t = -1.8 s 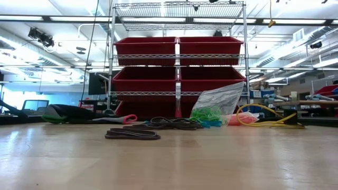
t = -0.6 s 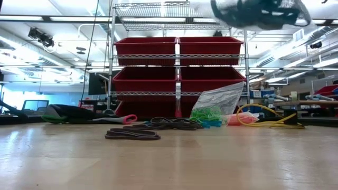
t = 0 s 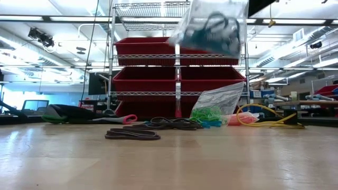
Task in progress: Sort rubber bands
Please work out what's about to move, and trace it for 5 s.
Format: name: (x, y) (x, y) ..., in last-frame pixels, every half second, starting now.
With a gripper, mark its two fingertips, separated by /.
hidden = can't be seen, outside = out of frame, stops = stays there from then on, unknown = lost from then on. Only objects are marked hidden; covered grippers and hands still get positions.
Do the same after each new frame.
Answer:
clear zipper bag of blue rubber bands: (212, 18) (152, 75) (154, 66) (154, 62) (153, 58) stops
blue rubber band: (210, 123) (210, 123) (210, 123) (204, 104) (198, 85) (218, 82) (224, 112) (227, 125) (230, 126) (219, 95) (208, 30)
blue rubber band: (212, 124) (212, 124) (212, 124) (207, 107) (202, 90) (226, 86) (233, 115) (239, 127) (241, 126) (245, 127) (244, 126)
robot's left gripper: outside (142, 44)/(142, 45) (144, 33)/(143, 33) (141, 21)/(141, 22) (142, 17)/(141, 18) (142, 18)/(141, 18) (144, 15)/(143, 15) stops
robot's right gripper: (247, 12)/(246, 15) (232, 58)/(233, 59) (208, 108)/(211, 109) (187, 123)/(191, 123) (194, 102)/(194, 102) (219, 79)/(219, 79) (233, 105)/(234, 106) (235, 116)/(236, 117) (229, 131)/(230, 130) (217, 96)/(217, 96) (203, 33)/(203, 33)

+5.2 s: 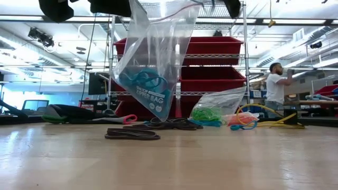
clear zipper bag of blue rubber bands: (156, 57) (164, 54) (170, 50) (170, 50) (169, 51) (169, 51) (169, 51) (169, 51) (169, 51) (167, 51) (165, 51)
blue rubber band: (203, 4) hidden (171, 3) (172, 26) (160, 71) (158, 72) (159, 72) (159, 72) (159, 72) (154, 72) (148, 73)
blue rubber band: (243, 126) (243, 126) (243, 126) (243, 126) (243, 126) (243, 126) (243, 126) (236, 111) (228, 96) (208, 78) (187, 59)
robot's left gripper: (145, 15)/(145, 16) (152, 22)/(152, 23) (157, 16)/(157, 17) stops
robot's right gripper: outside outside outside outside outside (263, 106)/(263, 104) (245, 122)/(245, 121) (256, 135)/(255, 134) (238, 108)/(238, 108) outside (169, 20)/(169, 20)

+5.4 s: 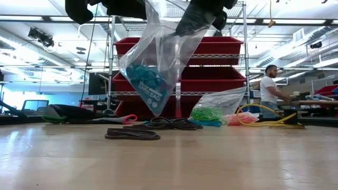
clear zipper bag of blue rubber bands: (163, 52) (167, 52) (161, 62) (145, 73) (146, 66) (147, 63) stops
blue rubber band: (144, 73) (153, 74) (148, 83) (130, 92) (133, 88) stops
blue rubber band: (169, 43) (172, 54) (173, 63) (152, 78) (152, 72) stops
blue rubber band: (200, 122) (200, 122) (200, 122) (200, 122) (197, 123) (195, 115) (192, 75) (198, 90) (203, 123) (204, 130) (204, 129)
black rubber band: (186, 125) (186, 125) (186, 125) (186, 125) (186, 125) (186, 125) (187, 125) (193, 125) (219, 128) (226, 129) (226, 129)
robot's left gripper: (157, 17)/(157, 17) (157, 17)/(157, 17) (151, 29)/(150, 30) (137, 41)/(136, 41) (137, 35)/(136, 35) (137, 32)/(137, 33) stops
robot's right gripper: (179, 33)/(179, 33) (174, 10)/(176, 16) (210, 12)/(212, 18) (207, 89)/(211, 90) (199, 126)/(202, 126) (197, 126)/(197, 126) (196, 76)/(196, 76) (205, 67)/(206, 68) (214, 108)/(214, 109) (206, 129)/(208, 130) (210, 149)/(211, 147)

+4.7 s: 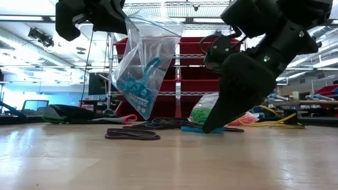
blue rubber band: (203, 130) (204, 129) (198, 38) (168, 2) (148, 17) (146, 43) (145, 65) stops
blue rubber band: (211, 123) (211, 123) (211, 123) (211, 123) (211, 123) (211, 123) (211, 123) (211, 123) (211, 123) (211, 123) (209, 117)
clear zipper bag of green rubber bands: (217, 107) (217, 107) (217, 107) (217, 107) (217, 107) (217, 107) (217, 107) (217, 107) (217, 108) (216, 111) (214, 114)
robot's right gripper: (206, 137)/(208, 136) (211, 143)/(211, 143) (194, 51)/(194, 51) outside (145, 14)/(145, 14) (149, 20)/(151, 23) outside (210, 28)/(212, 33) (215, 102)/(218, 103) (213, 126)/(215, 126) (212, 125)/(212, 125)

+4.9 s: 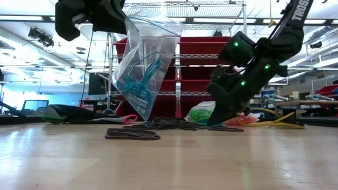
clear zipper bag of blue rubber bands: (146, 63) (146, 63) (146, 63) (146, 64) (145, 65) (143, 66) (146, 65) (146, 67) (146, 69) (144, 74) (141, 81)
blue rubber band: (134, 87) (134, 87) (134, 87) (134, 87) (131, 87) (127, 87) (133, 88) (134, 90) (134, 92) (135, 98) (137, 107)
blue rubber band: (152, 71) (152, 71) (152, 71) (152, 71) (151, 73) (148, 75) (152, 74) (152, 75) (152, 76) (151, 82) (149, 90)
blue rubber band: (144, 67) (144, 67) (144, 67) (144, 67) (144, 69) (141, 71) (144, 70) (144, 71) (144, 73) (142, 79) (140, 89)
blue rubber band: (211, 123) (202, 81) (180, 20) (145, 18) (149, 33) (149, 40) (148, 39) (148, 45) (148, 51) (147, 60) (145, 71)
robot's left gripper: (138, 32)/(137, 33) (138, 32)/(137, 33) (138, 32)/(137, 33) (138, 32)/(137, 33) (138, 32)/(137, 33) (138, 32)/(137, 33) (138, 32)/(137, 33) (138, 32)/(137, 33) (138, 32)/(137, 33) (129, 55)/(128, 56) (131, 53)/(130, 54)
robot's right gripper: (210, 128)/(211, 128) (204, 80)/(204, 80) outside (141, 18)/(141, 18) (152, 41)/(152, 41) (152, 42)/(153, 42) (156, 15)/(159, 25) (202, 11)/(205, 18) (229, 87)/(233, 88) (212, 119)/(217, 119) (215, 133)/(215, 133)

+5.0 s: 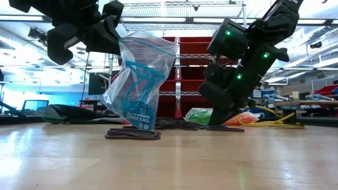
clear zipper bag of blue rubber bands: (141, 81) (141, 81) (141, 81) (140, 81) (141, 80) (138, 71) (132, 58) (131, 60) (128, 68) (126, 76) (128, 71)
blue rubber band: (137, 107) (137, 107) (137, 107) (134, 106) (133, 105) (130, 94) (124, 79) (124, 81) (121, 88) (118, 94) (120, 90)
blue rubber band: (149, 90) (149, 90) (149, 90) (148, 91) (148, 91) (144, 81) (137, 68) (135, 70) (133, 78) (130, 86) (133, 81)
blue rubber band: (140, 89) (140, 89) (140, 89) (138, 90) (138, 90) (136, 80) (129, 67) (128, 69) (126, 76) (124, 84) (126, 79)
blue rubber band: (145, 71) (146, 71) (146, 71) (144, 72) (144, 71) (140, 63) (133, 52) (132, 53) (129, 61) (126, 69) (129, 64)
blue rubber band: (213, 125) (202, 85) (155, 7) (149, 41) (147, 68) (145, 71) (137, 60) (136, 62) (133, 70) (130, 78) (133, 73)
robot's left gripper: (131, 53)/(130, 54) (131, 54)/(131, 54) (132, 53)/(131, 54) (133, 51)/(133, 52) (133, 51)/(132, 52) (132, 36)/(132, 37) (121, 32)/(121, 32) (122, 31)/(121, 31) (123, 30)/(122, 30) (116, 52)/(116, 52) (122, 36)/(122, 36)
robot's right gripper: (215, 133)/(215, 133) (199, 83)/(199, 83) (154, 2)/(154, 2) (149, 53)/(149, 53) (143, 41)/(144, 44) (152, 19)/(157, 29) (175, 34)/(179, 40) (174, 85)/(178, 88) (158, 117)/(164, 117) (169, 129)/(169, 129) (175, 103)/(175, 103)

